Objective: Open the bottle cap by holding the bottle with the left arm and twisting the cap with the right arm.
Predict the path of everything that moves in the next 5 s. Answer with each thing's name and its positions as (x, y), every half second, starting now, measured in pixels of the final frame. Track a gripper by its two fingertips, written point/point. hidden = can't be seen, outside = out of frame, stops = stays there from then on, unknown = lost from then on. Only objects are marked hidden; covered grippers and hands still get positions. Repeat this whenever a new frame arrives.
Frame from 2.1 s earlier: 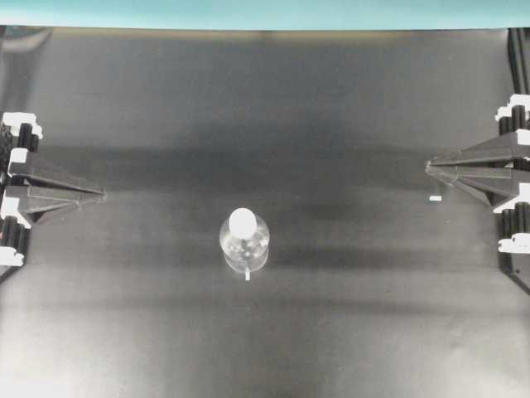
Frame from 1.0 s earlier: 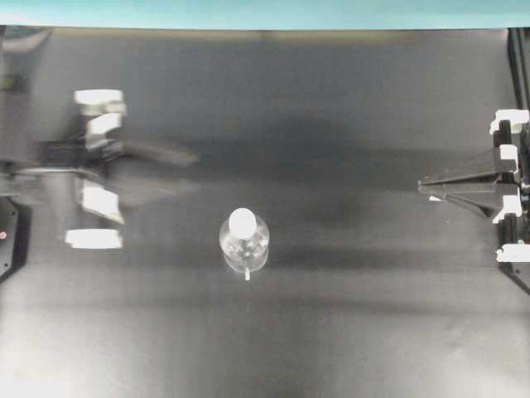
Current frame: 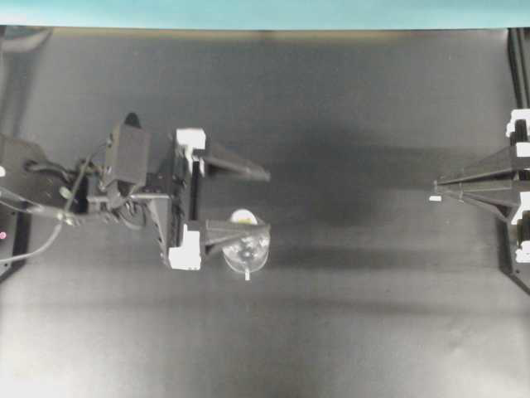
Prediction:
robot's left gripper: (271, 157)/(269, 221) (271, 170)/(268, 233) (284, 171)/(279, 239) (290, 190)/(286, 254) (282, 211)/(279, 267) (278, 221)/(277, 272) stops
robot's right gripper: (444, 192)/(444, 184) (444, 194)/(443, 186) (444, 194)/(443, 186) (445, 197)/(444, 189) (444, 199)/(444, 191) (443, 209)/(442, 198) (396, 250)/(394, 189) (317, 261)/(324, 199) (254, 233)/(268, 176) (238, 255)/(251, 199) (239, 256)/(247, 209)

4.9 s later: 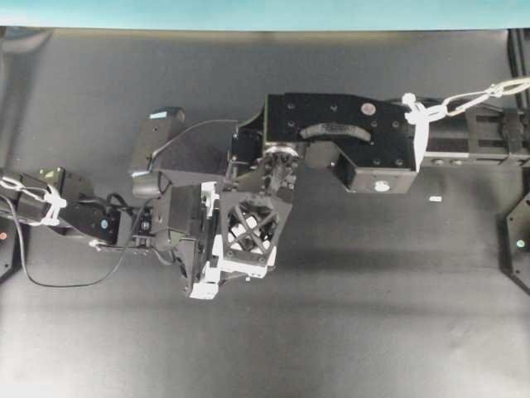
robot's right gripper: (238, 260)/(248, 208) (240, 243)/(246, 213) (258, 243)/(244, 215) (267, 236)/(244, 213) (272, 244)/(243, 209) (260, 254)/(234, 190) (234, 237)/(259, 174) (236, 245)/(268, 192) (231, 248)/(261, 200) (239, 237)/(255, 210) (253, 239)/(252, 208)

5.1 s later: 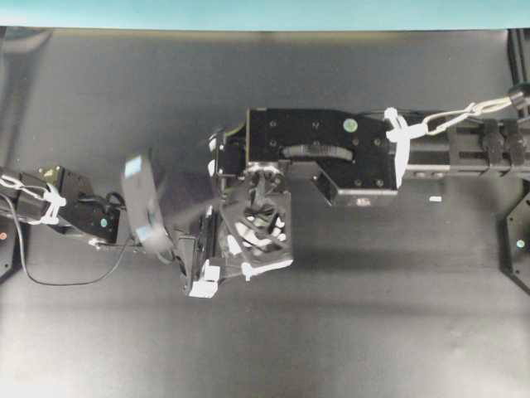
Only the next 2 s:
robot's right gripper: (255, 239)/(249, 208) (260, 234)/(240, 209) (256, 238)/(236, 213) (256, 252)/(220, 198) (251, 250)/(223, 189)

